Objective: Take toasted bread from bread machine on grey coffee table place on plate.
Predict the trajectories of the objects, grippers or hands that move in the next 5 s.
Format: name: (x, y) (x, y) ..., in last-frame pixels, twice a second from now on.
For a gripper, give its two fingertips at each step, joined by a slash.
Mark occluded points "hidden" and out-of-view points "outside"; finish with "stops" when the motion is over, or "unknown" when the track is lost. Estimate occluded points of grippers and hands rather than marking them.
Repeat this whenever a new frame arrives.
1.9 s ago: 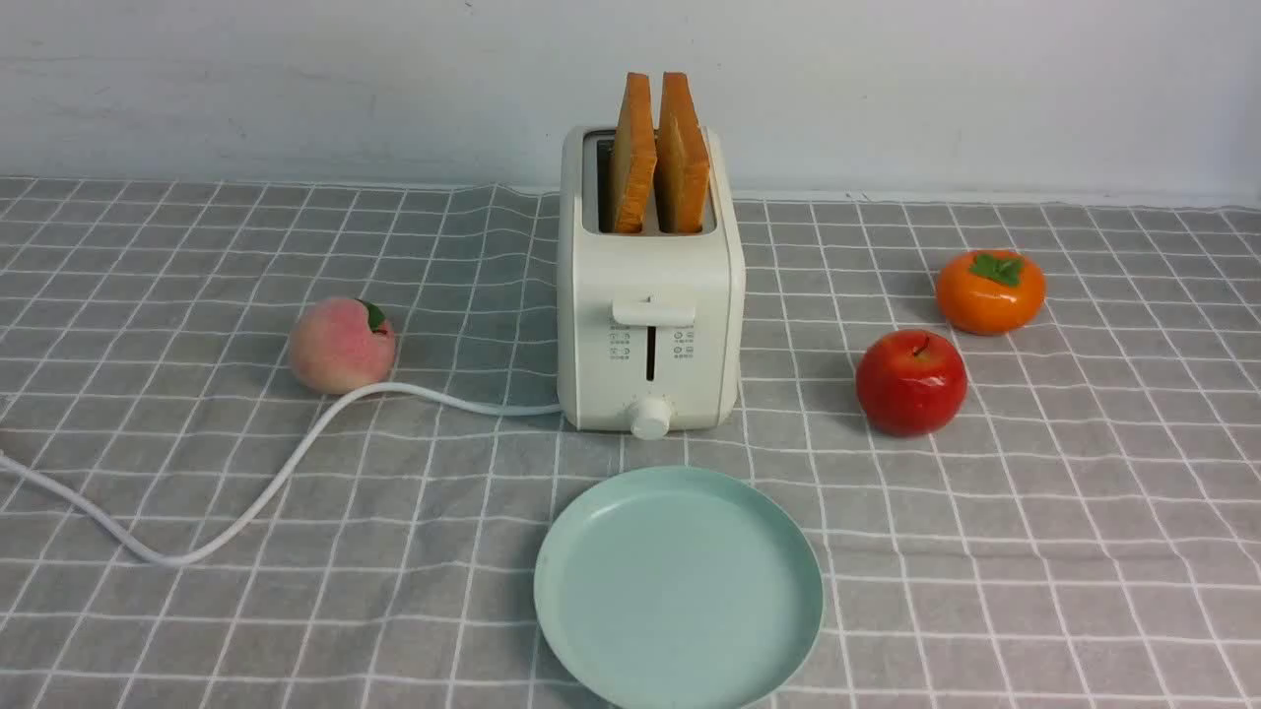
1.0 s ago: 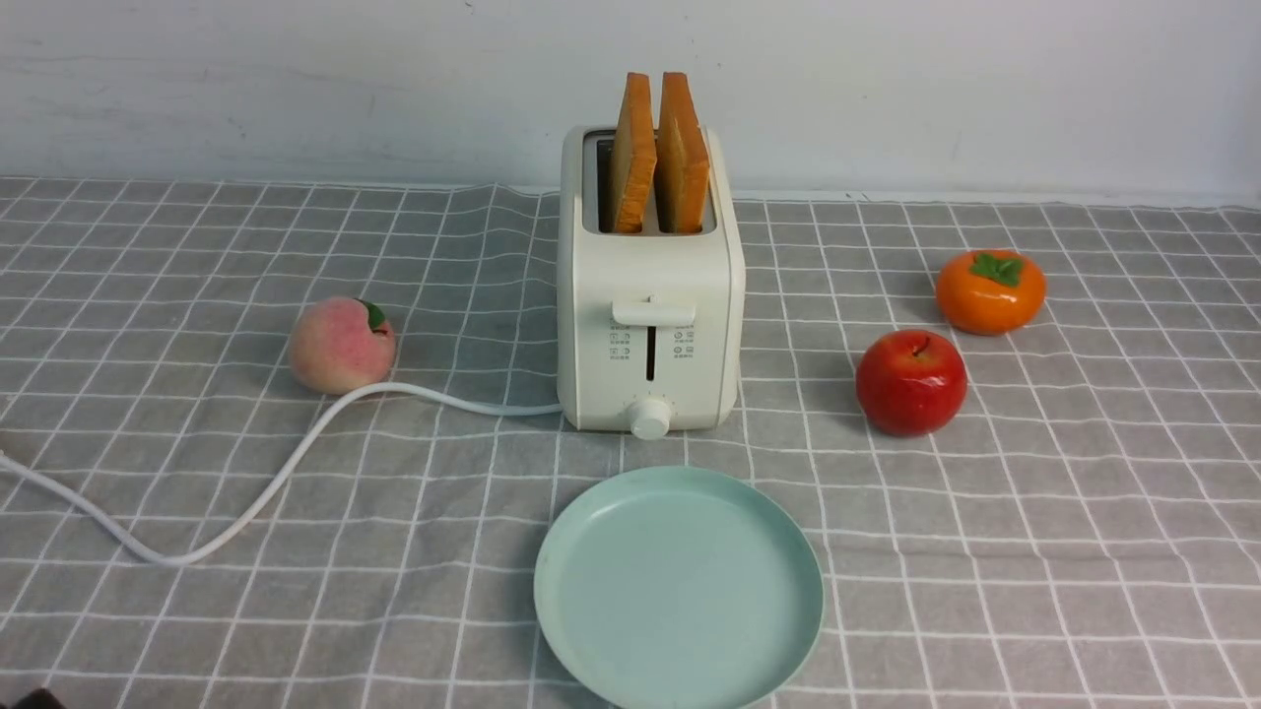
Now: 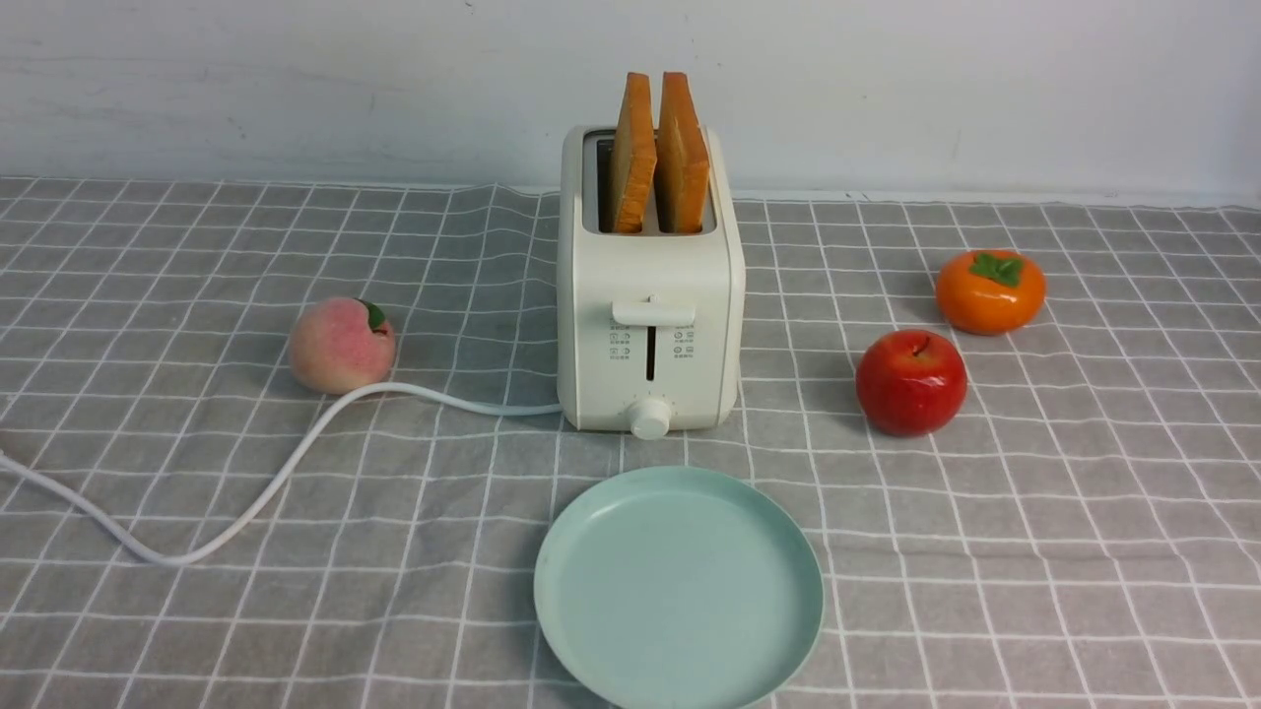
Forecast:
toasted bread slice: (633, 162) (633, 162) (633, 162) (633, 162) (630, 161) (615, 158) (536, 16) (664, 388) (719, 531) (680, 568) (650, 583)
robot's left gripper: outside outside (305, 371)/(305, 371) (546, 171)/(546, 171) (613, 138)/(656, 137) (612, 184)/(637, 185) outside (606, 365)/(625, 364) (675, 531)/(691, 528) (638, 559)/(676, 557) (472, 494)/(527, 505)
robot's right gripper: outside outside outside (1255, 526)/(1257, 526) (1259, 507)/outside (1256, 507)/outside (1255, 507)/outside (1246, 505)/(1257, 508) stops

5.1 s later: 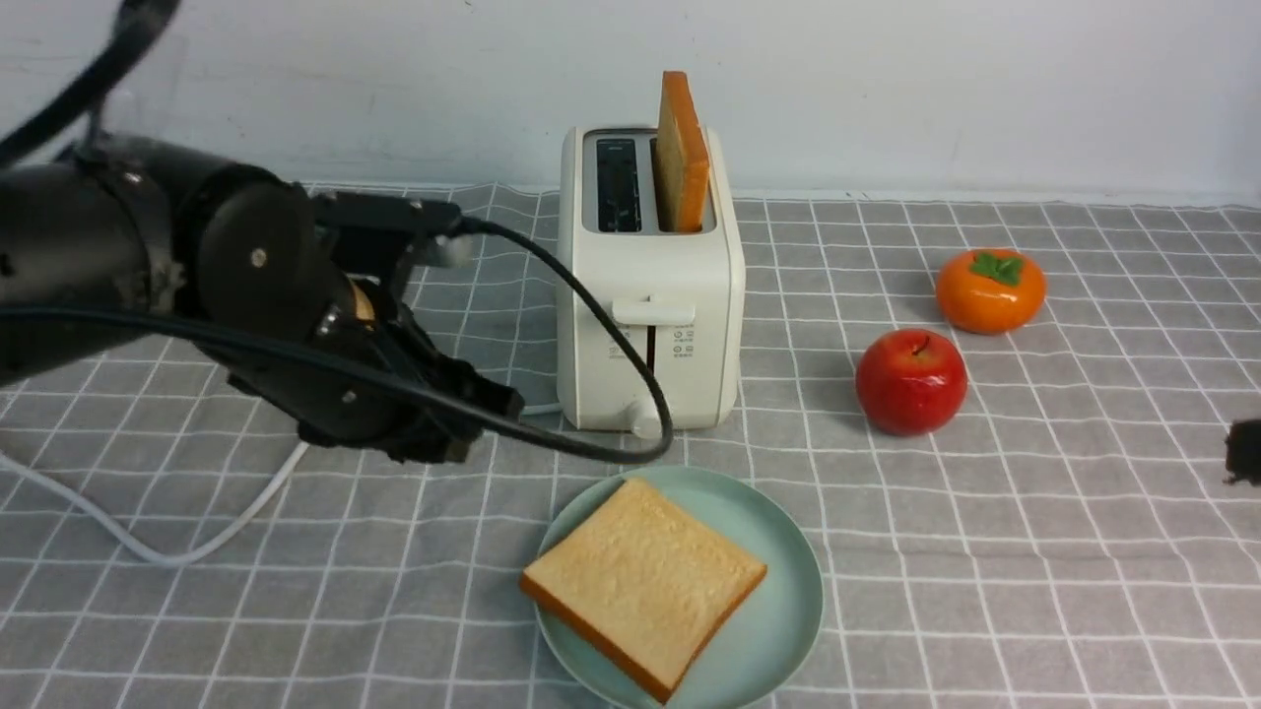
toasted bread slice: (644, 585) (644, 585) (644, 585) (644, 585) (644, 585) (644, 585) (623, 584) (603, 582) stops
toasted bread slice: (682, 162) (682, 162) (682, 162) (685, 153) (739, 106) (757, 368) (688, 511) (651, 559) (660, 575) stops
light green plate: (678, 587) (678, 587) (678, 587) (678, 587) (678, 587) (678, 587) (657, 588) (638, 585) stops
robot's left gripper: (419, 445)/(473, 454) (232, 404)/(232, 404) (30, 542)/(30, 542) outside outside outside outside outside (3, 573)/(3, 573) (51, 491)/(51, 491) (96, 443)/(96, 443)
robot's right gripper: (1231, 454)/(1249, 456) (1002, 254)/(1019, 256) (723, 130)/(791, 130) (686, 167)/(708, 166) outside (944, 231)/(961, 230) (713, 478)/(724, 482) (711, 538)/(747, 545) (832, 370)/(881, 358) outside outside

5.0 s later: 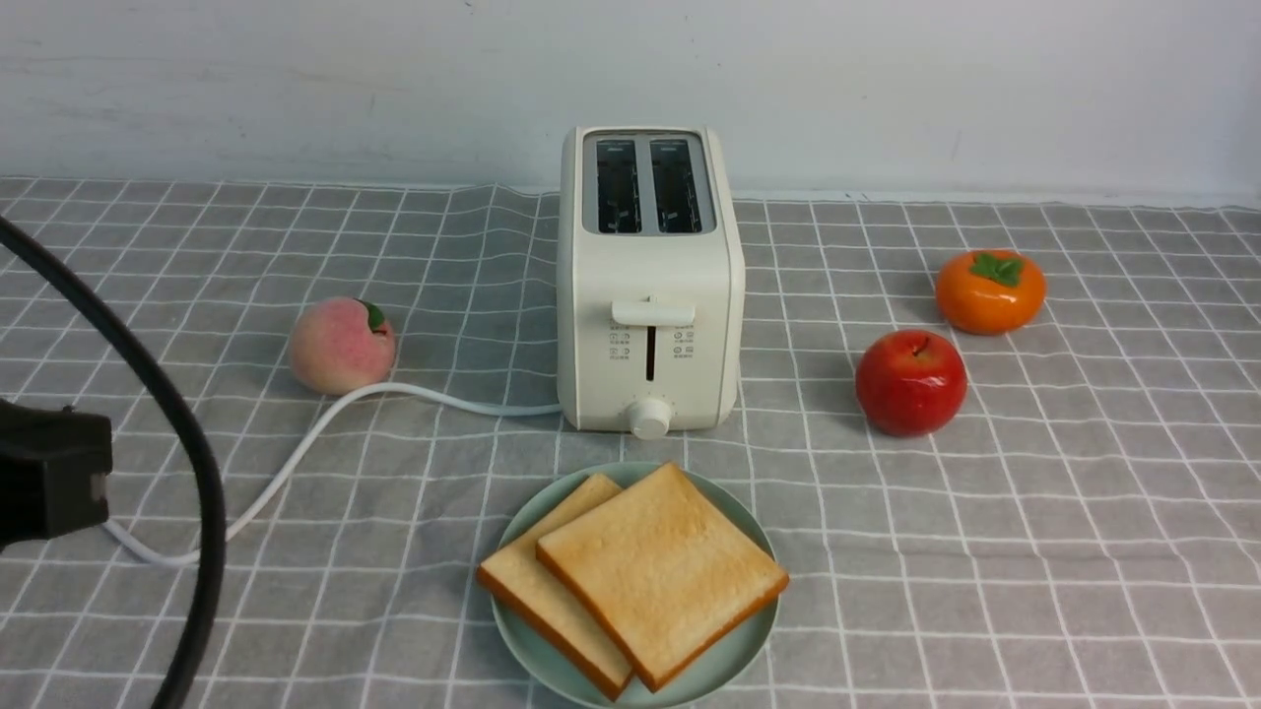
robot's left gripper: (96, 443)/(96, 443) (32, 556)/(32, 556) outside outside outside outside stops

